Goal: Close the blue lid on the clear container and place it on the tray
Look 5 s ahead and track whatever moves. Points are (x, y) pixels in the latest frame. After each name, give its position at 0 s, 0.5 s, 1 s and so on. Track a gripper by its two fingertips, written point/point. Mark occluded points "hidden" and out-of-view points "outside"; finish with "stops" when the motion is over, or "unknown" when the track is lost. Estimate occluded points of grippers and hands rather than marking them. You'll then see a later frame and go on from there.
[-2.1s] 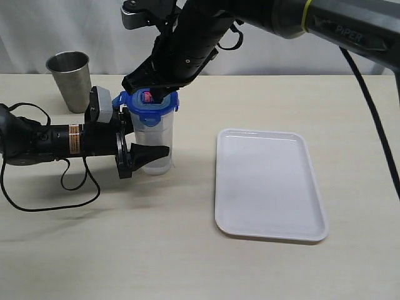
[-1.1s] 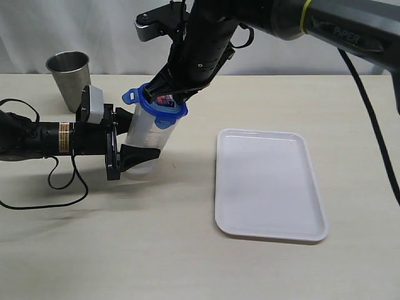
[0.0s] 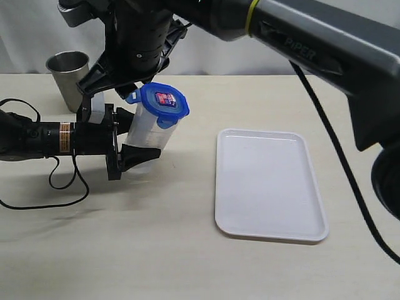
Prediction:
clear plastic container: (151, 132) (153, 130) (152, 130) (151, 129) (152, 129) (154, 129) (154, 129) (154, 122) (153, 124) (156, 124) (174, 114)
blue snap lid: (163, 103) (168, 103) (167, 101) (167, 100) (174, 103) (174, 106) (174, 106) (174, 99) (158, 96) (151, 92) (178, 85)
robot's left gripper: (155, 124)/(162, 153) (155, 124)/(162, 153) (154, 123)/(161, 151) (153, 122)/(161, 150) (150, 122)/(159, 150) (154, 122)/(161, 151) (154, 121)/(161, 152) (153, 115)/(161, 146) (159, 117)/(166, 148) (158, 115)/(168, 142) (163, 102)/(174, 129)
robot's right gripper: (121, 88)/(143, 75) (134, 99)/(151, 88) (135, 104)/(148, 93) (135, 108)/(148, 96) (151, 107)/(161, 96) (129, 84)/(139, 76) (135, 41)/(137, 40) (217, 94)/(219, 94) (188, 106)/(190, 106) (182, 92)/(184, 92) (230, 23)/(232, 23)

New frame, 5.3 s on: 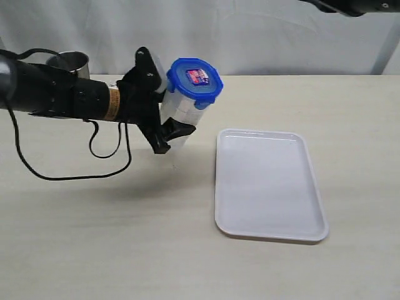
clear plastic container: (184, 109) (229, 112) (245, 129) (236, 123) (244, 124) (231, 97) (190, 59) (168, 72) (167, 87) (167, 99) (169, 100)
blue snap lid: (195, 80) (260, 112) (276, 159) (262, 157) (271, 137) (252, 78) (197, 18) (167, 36) (166, 52) (166, 65) (168, 67)
robot's left gripper: (182, 99)/(195, 132) (221, 89)/(218, 130) (256, 109)/(230, 141) (249, 108)/(215, 131) (248, 112)/(236, 152) (228, 96)/(241, 133) (187, 38)/(210, 63) (166, 66)/(189, 82) (162, 87)/(185, 102) (163, 92)/(186, 107) (168, 96)/(189, 113)
robot's right gripper: outside outside outside outside outside outside (312, 11)/(315, 11) (312, 12)/(315, 12) (313, 11)/(315, 11) (310, 12)/(313, 12) (225, 41)/(227, 41)

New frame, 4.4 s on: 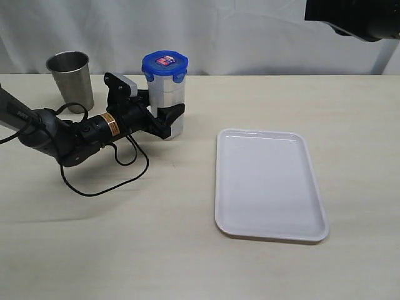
robot's left gripper: (163, 92)/(186, 106) (167, 96)/(189, 112) (168, 96)/(189, 113) (169, 98)/(190, 115) (170, 98)/(190, 116) (170, 98)/(191, 116) (164, 106)/(182, 126) (152, 104)/(153, 106) (117, 68)/(118, 68) (21, 22)/(23, 22) outside
robot's right gripper: (312, 11)/(315, 11) (239, 41)/(241, 41) (190, 53)/(192, 53) (181, 62)/(183, 63) (180, 67)/(182, 67) (180, 67)/(182, 67) (180, 67)/(182, 67) (180, 65)/(182, 65) (211, 13)/(213, 13) outside outside

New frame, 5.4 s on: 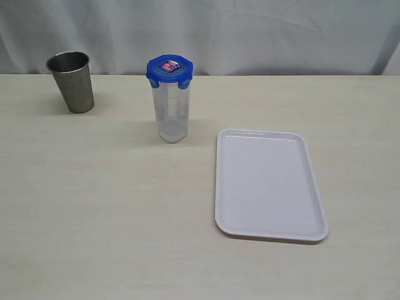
clear plastic container: (171, 103) (171, 103) (171, 103) (174, 102) (177, 99) (176, 99) (175, 99) (176, 99) (179, 98) (181, 98) (241, 116)
blue snap lid: (169, 69) (169, 69) (169, 69) (174, 68) (179, 66) (175, 66) (174, 66) (175, 65) (178, 64) (180, 62) (244, 80)
robot's left gripper: outside outside outside (100, 88)/(129, 111) (162, 92)/(183, 115) (158, 88)/(181, 111) (157, 88)/(181, 110) (157, 90)/(181, 110) (175, 92)/(197, 113) (187, 94)/(204, 114) (266, 108)/(282, 137)
robot's right gripper: outside outside outside outside outside (368, 86)/(371, 86) (252, 42)/(254, 43) (201, 77)/(203, 77) (182, 82)/(183, 82) (226, 46)/(227, 47) (265, 28)/(266, 29)

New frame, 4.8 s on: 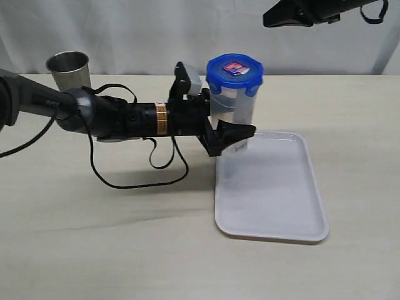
clear plastic container: (233, 108) (257, 132) (265, 142) (263, 143) (262, 141) stops
blue snap lid: (234, 72) (264, 98) (273, 108) (271, 109) (270, 109) (266, 107) stops
robot's left gripper: (238, 103)/(254, 129) (274, 117)/(295, 146) (267, 134)/(287, 162) (258, 131)/(284, 166) (262, 135)/(283, 174) (242, 138)/(259, 174) (194, 127)/(209, 149) (135, 19)/(136, 19) outside outside outside
robot's right gripper: (262, 24)/(264, 25) (255, 48)/(256, 49) (256, 45)/(257, 46) (258, 51)/(259, 52) (259, 53)/(260, 53) (259, 54)/(260, 54) (291, 9)/(293, 10) outside outside outside outside

